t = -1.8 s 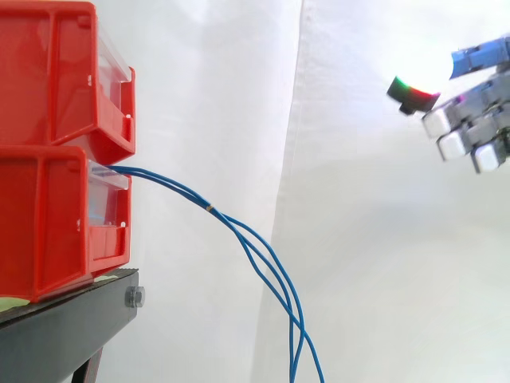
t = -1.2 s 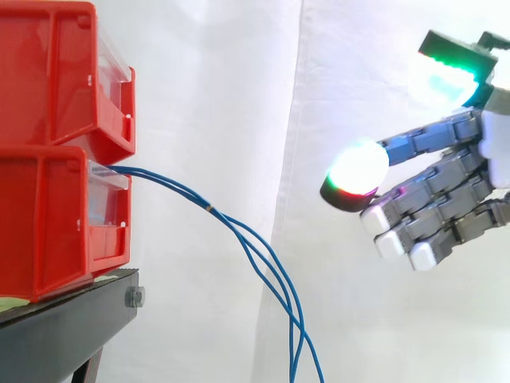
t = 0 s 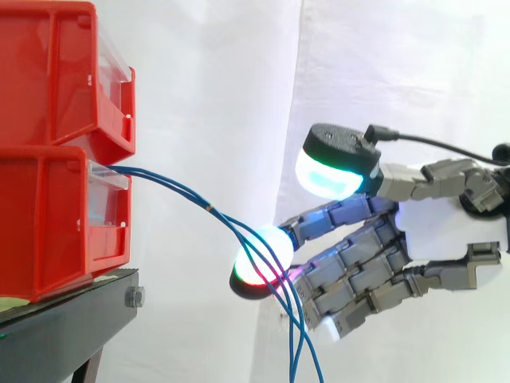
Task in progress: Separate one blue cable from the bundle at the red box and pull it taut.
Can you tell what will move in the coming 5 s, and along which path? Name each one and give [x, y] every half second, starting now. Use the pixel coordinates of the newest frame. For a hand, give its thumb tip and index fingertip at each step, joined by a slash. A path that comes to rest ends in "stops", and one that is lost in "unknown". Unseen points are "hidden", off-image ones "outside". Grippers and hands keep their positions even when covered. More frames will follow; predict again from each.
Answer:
single blue cable: [244, 228] [245, 228] [248, 227] [250, 226] [261, 207] [260, 211] [256, 221] [256, 223] [259, 213] [261, 209] [264, 209]
blue cable bundle: [237, 232] [238, 231] [241, 231] [243, 231] [254, 212] [253, 216] [249, 226] [249, 228] [253, 219] [255, 215] [261, 213]
five-fingered robot hand: [316, 177]/[257, 255] [276, 180]/[209, 259] [266, 184]/[202, 250] [256, 188]/[196, 241] [251, 155]/[194, 217] [248, 160]/[195, 222] [245, 175]/[196, 233] [243, 185]/[197, 232] [239, 170]/[190, 221] [244, 167]/[190, 216] [247, 176]/[200, 214]

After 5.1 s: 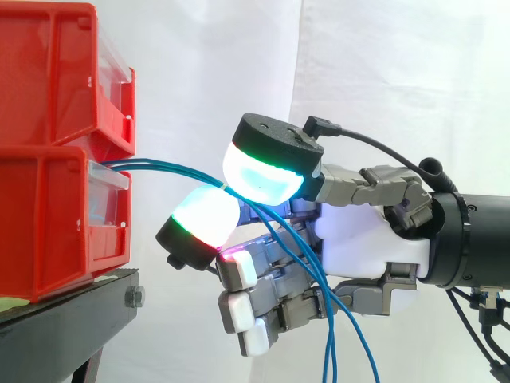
single blue cable: [265, 209] [273, 209] [275, 209] [277, 208] [278, 207] [280, 205] [282, 203] [284, 201] stops
blue cable bundle: [262, 213] [269, 213] [273, 212] [275, 211] [277, 210] [279, 208] [280, 206] [282, 204] stops
five-fingered robot hand: [247, 178]/[203, 213] [258, 176]/[218, 216] [270, 166]/[223, 217] [273, 164]/[228, 216] [270, 165]/[232, 215] [267, 167]/[236, 214] [280, 165]/[239, 212] [293, 163]/[243, 211] [273, 164]/[247, 210] [262, 165]/[250, 210] [265, 167]/[251, 211]

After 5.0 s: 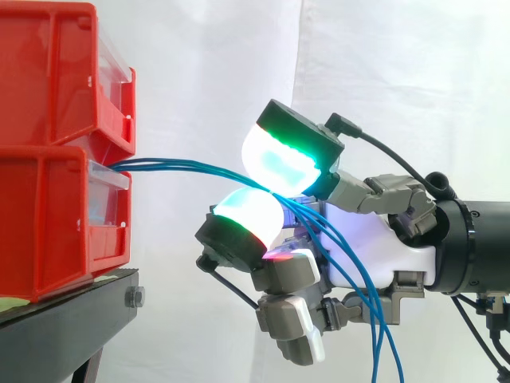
single blue cable: [287, 203] [286, 203] [283, 212] [282, 214] [282, 215] [283, 214] stops
blue cable bundle: [285, 205] [284, 207] [281, 212] [280, 215] [280, 216] [281, 215] [282, 216] stops
five-fingered robot hand: [265, 167]/[251, 211] [303, 213]/[252, 212] [297, 196]/[246, 222] [284, 193]/[248, 223] [282, 197]/[250, 224] [280, 194]/[250, 224] [266, 180]/[249, 225] [272, 188]/[252, 226] [290, 201]/[253, 226] [298, 199]/[252, 225] [277, 187]/[251, 224]

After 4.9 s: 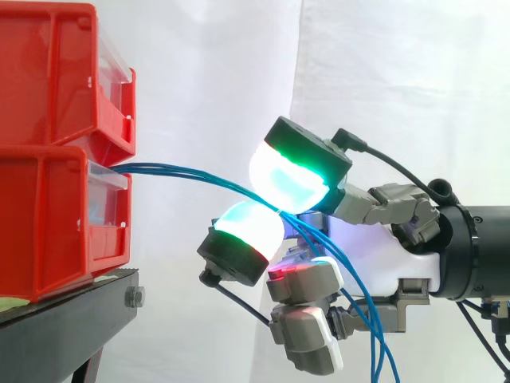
five-fingered robot hand: [274, 185]/[251, 224] [291, 197]/[252, 225] [298, 202]/[252, 225] [271, 186]/[248, 225] [278, 195]/[251, 225] [293, 207]/[253, 224] [287, 203]/[252, 226] [282, 199]/[250, 227] [281, 199]/[249, 228] [284, 187]/[251, 224] [279, 175]/[252, 219]

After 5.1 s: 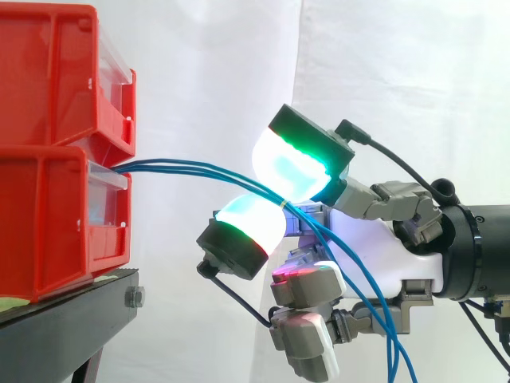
single blue cable: [291, 208] [294, 215] [295, 209] [294, 212] [291, 213] [290, 213] [288, 216] [288, 220] [295, 214] [301, 208] [293, 215]
blue cable bundle: [292, 211] [297, 222] [293, 236] [302, 225] [284, 235] [257, 245] [239, 250] stops
five-fingered robot hand: [277, 172]/[253, 218] [285, 191]/[257, 223] [309, 218]/[263, 223] [304, 198]/[259, 223] [292, 198]/[257, 224] [289, 203]/[255, 222] [281, 192]/[250, 225] [271, 170]/[249, 228] [277, 167]/[261, 225] [284, 164]/[273, 222] [277, 170]/[266, 229]

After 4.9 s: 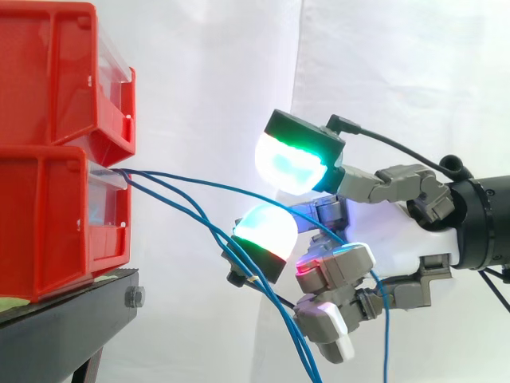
single blue cable: [295, 213] [284, 222] [283, 225] [282, 224] [281, 221] [284, 218] [283, 231] [284, 244] [295, 243] [306, 242] [327, 203]
blue cable bundle: [236, 251] [236, 251] [236, 251] [235, 251] [234, 251] [234, 251] [231, 253] [228, 255] [226, 255] [225, 256] [220, 258]
five-fingered robot hand: [278, 168]/[267, 227] [272, 179]/[262, 238] [275, 186]/[264, 243] [266, 199]/[258, 238] [262, 198]/[254, 233] [262, 193]/[255, 230] [271, 209]/[268, 249] [285, 227]/[284, 269] [307, 228]/[306, 271] [328, 229]/[328, 272] [368, 194]/[367, 236]

